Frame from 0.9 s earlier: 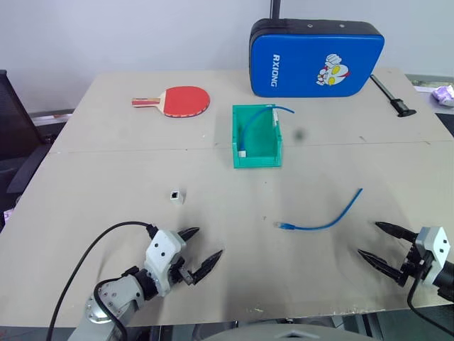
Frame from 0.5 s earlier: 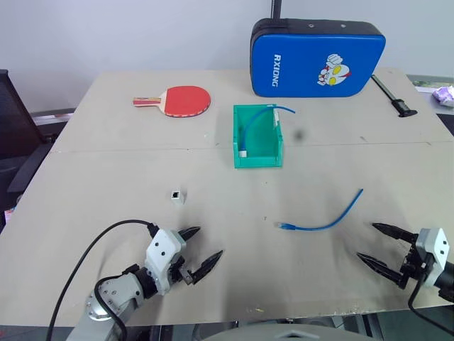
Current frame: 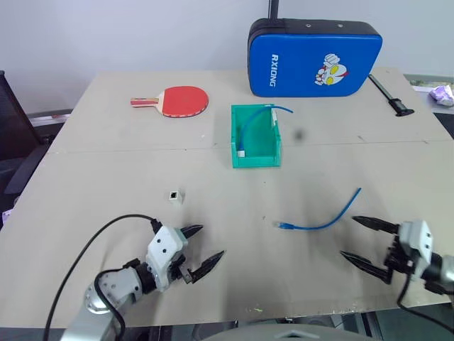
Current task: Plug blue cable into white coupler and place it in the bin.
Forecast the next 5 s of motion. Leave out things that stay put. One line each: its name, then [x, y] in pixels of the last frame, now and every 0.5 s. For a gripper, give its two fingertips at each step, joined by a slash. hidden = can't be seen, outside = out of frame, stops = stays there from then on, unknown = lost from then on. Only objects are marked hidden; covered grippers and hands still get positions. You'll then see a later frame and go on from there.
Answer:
blue network cable: [326, 223] [326, 223] [320, 209] [305, 193] [300, 189] [299, 188] [320, 167] [327, 161] [333, 161] [333, 155] [350, 138]
left gripper: [204, 226]/[225, 251] [212, 219]/[218, 259] [209, 218]/[214, 257] [225, 192]/[232, 227] [252, 177]/[256, 206] [259, 187]/[261, 196] [280, 183]/[281, 186] [291, 181]/[292, 183] [298, 182]/[299, 184] [293, 170]/[299, 178] [234, 139]/[254, 153]
right gripper: [351, 217]/[340, 251] [294, 210]/[289, 239] [283, 207]/[281, 216] [275, 179]/[272, 207] [309, 200]/[295, 230] [324, 202]/[304, 229] [305, 190]/[290, 209] [298, 170]/[290, 181] [298, 165]/[295, 170] [300, 157]/[297, 160] [319, 137]/[316, 140]

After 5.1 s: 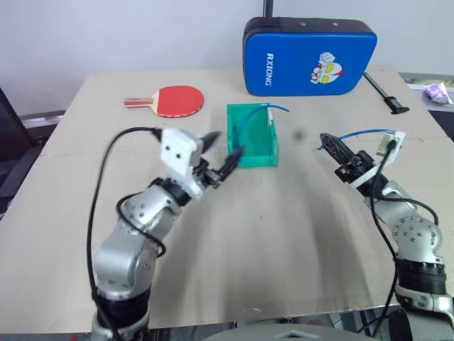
blue network cable: [354, 134] [326, 128] [307, 135] [305, 133] [295, 114] [294, 109] [280, 108] [284, 102] [275, 106] [262, 114] [257, 117]
white coupler: hidden [177, 197] [177, 196] [189, 187] [241, 155] [240, 155] [238, 156] [238, 153] [240, 151] [244, 148] [248, 146]
left gripper: [220, 132]/[243, 148] [151, 201]/[178, 201] [169, 195]/[190, 196] [184, 185]/[196, 185] [237, 152]/[248, 157] [236, 152]/[250, 156] [234, 157]/[245, 160] [234, 153]/[245, 156] [220, 148]/[242, 155] [209, 144]/[231, 152] [199, 145]/[220, 153]
right gripper: [323, 133]/[320, 136] [287, 135]/[283, 139] [260, 151]/[257, 157] [258, 152]/[254, 159] [245, 139]/[239, 146] [245, 134]/[239, 140] [241, 146]/[236, 152] [240, 134]/[234, 140] [252, 123]/[240, 132] [266, 108]/[249, 122] [287, 112]/[268, 129]

